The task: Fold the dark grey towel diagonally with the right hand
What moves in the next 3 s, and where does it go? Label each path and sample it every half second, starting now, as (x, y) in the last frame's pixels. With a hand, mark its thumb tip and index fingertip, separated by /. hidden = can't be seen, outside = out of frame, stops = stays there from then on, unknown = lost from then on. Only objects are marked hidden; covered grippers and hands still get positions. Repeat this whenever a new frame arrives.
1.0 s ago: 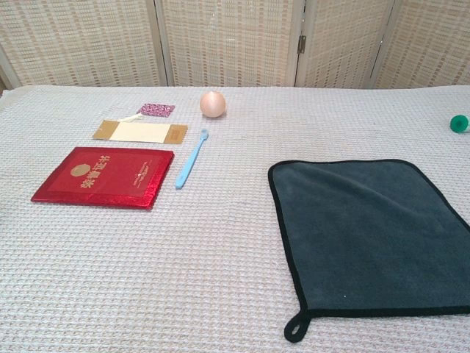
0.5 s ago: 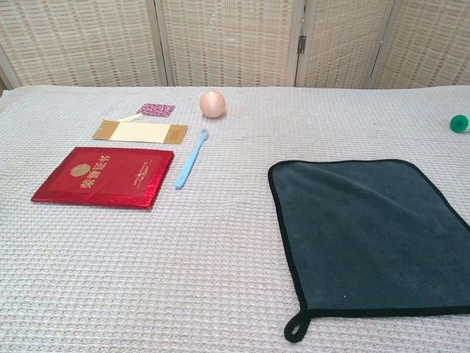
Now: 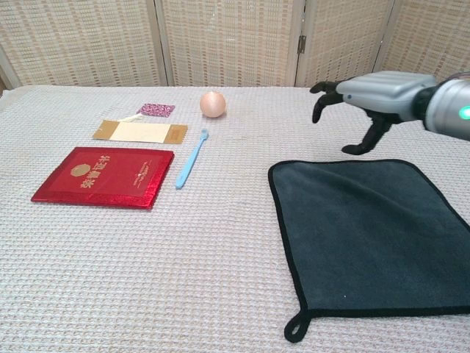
dark grey towel with yellow underside: (377, 235) (377, 235) (377, 235) (378, 234) (389, 239) (405, 252) (412, 257)
right robot hand: (344, 150)/(315, 121) (288, 165)/(276, 152) (282, 171)/(277, 164) (282, 170)/(279, 165) (350, 181)/(351, 175) (450, 232)/(448, 226) outside

